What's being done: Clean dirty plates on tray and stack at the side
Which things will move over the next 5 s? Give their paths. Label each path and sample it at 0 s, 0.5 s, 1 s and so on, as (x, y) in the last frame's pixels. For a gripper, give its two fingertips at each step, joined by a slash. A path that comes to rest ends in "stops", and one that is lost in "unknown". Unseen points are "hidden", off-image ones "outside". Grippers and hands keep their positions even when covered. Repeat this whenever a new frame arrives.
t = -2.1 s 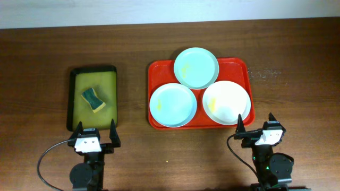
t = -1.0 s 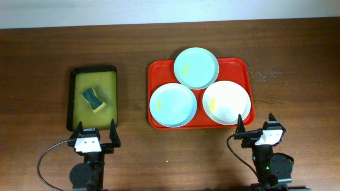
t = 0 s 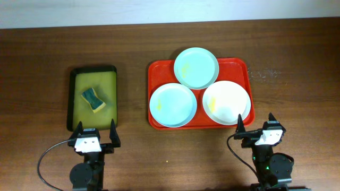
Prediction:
yellow-green sponge: (93, 100) (93, 100) (93, 100) (93, 100) (93, 100) (93, 100) (93, 98) (103, 84) (125, 82) (180, 104) (177, 102)
robot's left gripper: (82, 122)/(112, 120) (82, 122)/(112, 120) (113, 118)/(139, 130) (110, 104)/(140, 127) (83, 68)/(113, 66) (79, 103)/(100, 90) (90, 98)/(90, 98) (91, 91)/(91, 91) (128, 78)/(128, 78) (183, 100)/(183, 100) (155, 89)/(174, 87)

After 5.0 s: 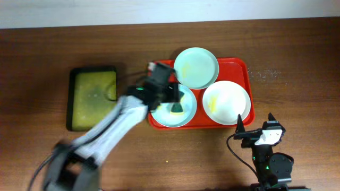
yellow-green sponge: (177, 102) (177, 102) (177, 102) (177, 102) (177, 102) (177, 102) (175, 102) (172, 103) (168, 103) (155, 100) (163, 104)
robot's left gripper: (160, 92)/(179, 91) (129, 99)/(155, 95) (131, 101)/(155, 97) (130, 101)/(157, 97) (131, 102)/(157, 98) (138, 101)/(152, 99) (160, 105)/(174, 105) (167, 103)/(179, 105) (174, 103)/(175, 104) (147, 98)/(147, 98) (166, 107)/(166, 107)
robot's right gripper: (240, 115)/(269, 114) (247, 114)/(278, 114) (242, 121)/(278, 103) (195, 98)/(202, 99) (193, 100)/(202, 102) (190, 103)/(196, 103) (193, 104)/(193, 104) (190, 105)/(191, 105) stops

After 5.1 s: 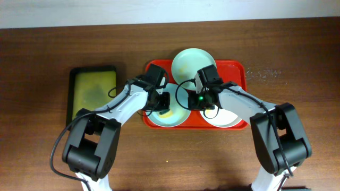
yellow-green sponge: (164, 105) (152, 102) (161, 110) (139, 98) (117, 92) (105, 94) (105, 94) (105, 94) (105, 93) (106, 93) (116, 93)
light blue plate: (167, 105) (167, 105) (167, 105) (168, 105) (172, 95) (176, 79) (188, 74) (234, 71) (271, 80) (270, 84) (270, 84)
pale green plate: (194, 69) (193, 70) (193, 70) (193, 70) (193, 70) (193, 70) (193, 70) (193, 70) (193, 70) (192, 70) (182, 80)
robot's left gripper: (164, 108)/(164, 108) (151, 102)/(151, 102) (157, 111)/(157, 111) (146, 99)/(146, 99) (102, 91)/(102, 91) (97, 94)/(97, 94) (97, 94)/(97, 94) (98, 93)/(98, 93) (98, 93)/(98, 93) (101, 93)/(101, 93) (104, 92)/(104, 92)
robot's right gripper: (190, 105)/(190, 105) (189, 106)/(189, 106) (189, 106)/(189, 106) (189, 106)/(189, 106) (191, 81)/(191, 81) (186, 61)/(186, 61) (200, 73)/(200, 73) (283, 75)/(283, 75) (289, 86)/(300, 93) (212, 64)/(229, 65) (198, 77)/(199, 77)

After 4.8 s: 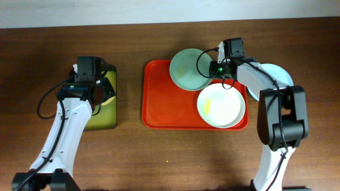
yellow-green sponge: (106, 93) (130, 92) (151, 93) (159, 94) (158, 94) (157, 94) (157, 94) (159, 94) (158, 93) (138, 90) (117, 87)
pale green plate: (192, 70) (168, 96) (168, 96) (167, 96) (166, 96) (165, 96) (165, 96) (165, 96) (165, 96) (168, 94) (177, 85)
robot's left gripper: (101, 93)/(101, 93) (127, 90)/(127, 90) (153, 93)/(153, 93) (166, 94)/(166, 94) (147, 90)/(147, 90) (166, 92)/(166, 92) (169, 100)/(169, 100) (143, 97)/(143, 97) (154, 92)/(154, 92) (134, 86)/(134, 86) (104, 85)/(104, 85)
robot's right gripper: (213, 72)/(214, 72) (190, 93)/(190, 93) (187, 89)/(189, 89) (188, 91)/(188, 91) (187, 92)/(187, 92) (187, 92)/(187, 92) (187, 92)/(187, 92) (187, 92)/(187, 92) (187, 92)/(187, 92) (187, 92)/(187, 92) (208, 75)/(208, 75)

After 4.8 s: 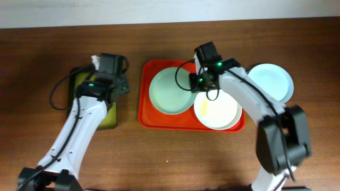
yellow-green sponge: (121, 86) (111, 89) (111, 89) (111, 90) (111, 90) (111, 90) (111, 90) (111, 90) (111, 90) (111, 89) (134, 89)
light blue plate: (270, 84) (270, 84) (270, 84) (270, 84) (270, 84) (270, 84) (266, 75) stops
pale green plate: (173, 91) (182, 77) (181, 84) (180, 91) (247, 76) (273, 82) (267, 74) (265, 72) stops
white plate: (218, 107) (218, 107) (218, 107) (218, 107) (218, 107) (218, 107) (218, 107) (218, 107) (218, 107) (204, 102) (188, 97)
robot's left gripper: (113, 83)/(113, 83) (106, 86)/(106, 86) (106, 88)/(106, 88) (106, 88)/(106, 88) (106, 88)/(106, 88) (106, 88)/(106, 88) (106, 88)/(106, 88) (106, 88)/(106, 88) (106, 88)/(106, 88) (107, 88)/(107, 88) (125, 86)/(125, 86)
robot's right gripper: (196, 87)/(196, 87) (195, 65)/(195, 65) (192, 68)/(192, 68) (195, 77)/(195, 77) (282, 79)/(282, 79) (300, 94)/(301, 95) (275, 74)/(285, 80) (247, 82)/(261, 86) (226, 114)/(240, 119) (218, 107)/(225, 109) (214, 102)/(215, 102)

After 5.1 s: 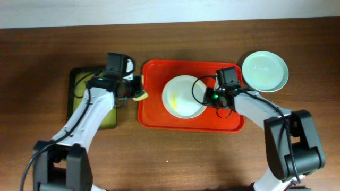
yellow-green sponge: (139, 89) (169, 99) (169, 101) (174, 100) (165, 99) (172, 99) (151, 89) (122, 87) (101, 93) stops
white plate: (185, 97) (177, 103) (176, 103) (174, 105) (173, 106) (173, 106) (173, 106) (173, 106) (173, 106) (177, 104) (184, 101)
robot's left gripper: (137, 88)/(137, 88) (170, 98)/(170, 98) (153, 96)/(153, 96) (180, 101)/(180, 101) (152, 95)/(152, 95) (172, 98)/(172, 98) (150, 93)/(150, 93) (96, 81)/(96, 81) (96, 91)/(98, 90) (80, 87)/(103, 73) (79, 87)/(102, 72)
robot's right gripper: (208, 100)/(208, 100) (199, 101)/(199, 101) (197, 102)/(197, 102) (196, 103)/(196, 103) (196, 103)/(196, 103) (196, 103)/(196, 103) (196, 103)/(196, 103) (196, 103)/(196, 103) (196, 103)/(196, 103) (196, 103)/(196, 103) (208, 98)/(208, 98)

